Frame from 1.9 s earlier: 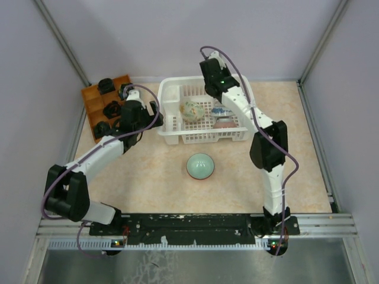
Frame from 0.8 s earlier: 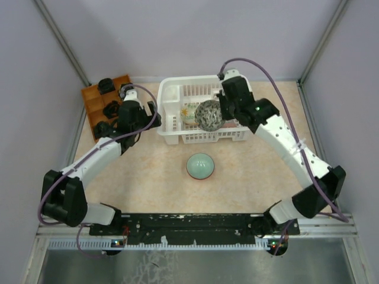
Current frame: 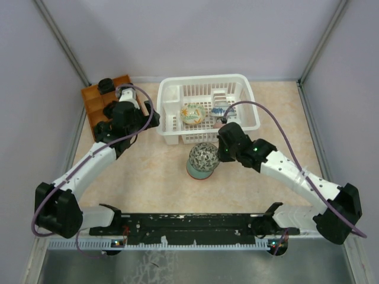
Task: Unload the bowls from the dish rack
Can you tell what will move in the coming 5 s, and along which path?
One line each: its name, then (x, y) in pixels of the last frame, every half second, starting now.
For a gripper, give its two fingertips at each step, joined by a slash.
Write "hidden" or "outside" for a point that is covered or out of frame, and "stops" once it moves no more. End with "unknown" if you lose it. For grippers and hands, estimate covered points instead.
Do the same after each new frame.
black and white patterned bowl: (204, 157) (201, 161) (200, 163) stops
robot's right gripper: (218, 154)/(219, 154) (213, 158)/(214, 158) (212, 160)/(212, 159) (212, 162)/(213, 162) (210, 160)/(217, 160) (213, 142)/(222, 141) (201, 102)/(210, 101) (197, 108)/(205, 107) (199, 110)/(207, 108) (200, 113)/(206, 112) (203, 113)/(204, 113)

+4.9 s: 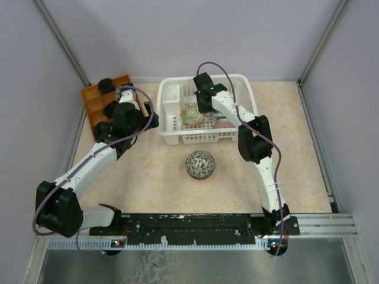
cream bowl with orange flowers: (192, 114) (192, 113) (192, 111) (193, 107) (195, 106) (206, 98) (225, 118) (233, 153) (232, 165) stops
robot's right gripper: (202, 113)/(204, 112) (203, 112)/(204, 112) (202, 107)/(203, 107) (204, 104)/(205, 104) (207, 101)/(208, 101) (218, 93)/(219, 93) (240, 111)/(240, 111) (249, 153)/(250, 153) (247, 165)/(248, 165) (246, 162)/(247, 162) (245, 163)/(247, 164)

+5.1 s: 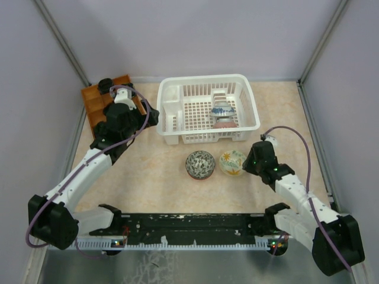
blue and white bowl: (223, 111) (223, 111) (223, 111) (223, 111) hidden hidden (224, 111) (224, 110) (229, 109) (235, 110) (234, 108)
robot's right gripper: (244, 163)/(248, 165) (244, 155)/(259, 161) (238, 117)/(259, 118) (208, 102)/(227, 93) (207, 114)/(220, 100) (210, 115)/(221, 100) (215, 117)/(224, 102) (216, 113)/(225, 99) (217, 108)/(227, 95) (225, 112)/(235, 100) (233, 110)/(239, 105)

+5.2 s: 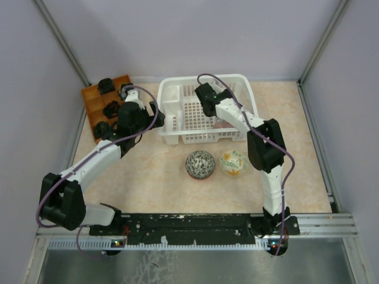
blue and white bowl: (233, 108) hidden hidden hidden hidden (231, 97) (235, 115) (232, 148) (230, 156) (231, 160) (232, 162)
robot's right gripper: (237, 112)/(243, 107) (239, 114)/(244, 110) (244, 110)/(244, 110) (244, 105)/(244, 104) (243, 93)/(243, 93) (246, 91)/(246, 91) (252, 114)/(252, 115) (247, 153)/(248, 153) (243, 155)/(243, 155) (245, 162)/(245, 162) (244, 162)/(247, 162)

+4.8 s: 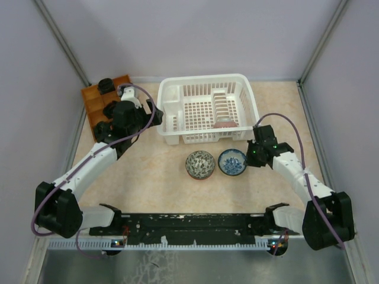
robot's right gripper: (246, 163)/(246, 163) (243, 160)/(249, 161) (245, 137)/(262, 138) (227, 105)/(246, 104) (217, 116)/(236, 113) (213, 118)/(232, 112) (212, 121)/(230, 112) (212, 128)/(229, 118) (213, 130)/(229, 118) (213, 133)/(226, 120) (217, 136)/(229, 122)

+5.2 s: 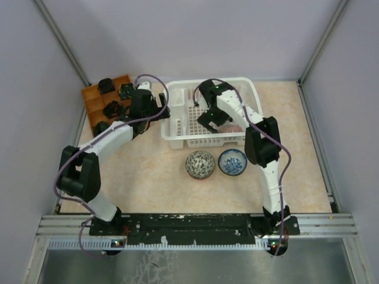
pink patterned bowl: (230, 129) (233, 129) (233, 128) (233, 127) (234, 125) (235, 124) (240, 120) (244, 120) (243, 122) (241, 124) (238, 125)
robot's left gripper: (151, 113)/(169, 110) (152, 114)/(169, 111) (164, 111)/(169, 110) (165, 110)/(168, 109) stops
robot's right gripper: (218, 136)/(231, 122) (222, 135)/(233, 123) (223, 133)/(233, 122) (223, 132)/(232, 121) (222, 129)/(232, 119) (224, 126)/(234, 118) (228, 120)/(240, 114) (232, 115)/(245, 111) (233, 120)/(246, 116) (232, 124)/(248, 118) (234, 128)/(249, 120)

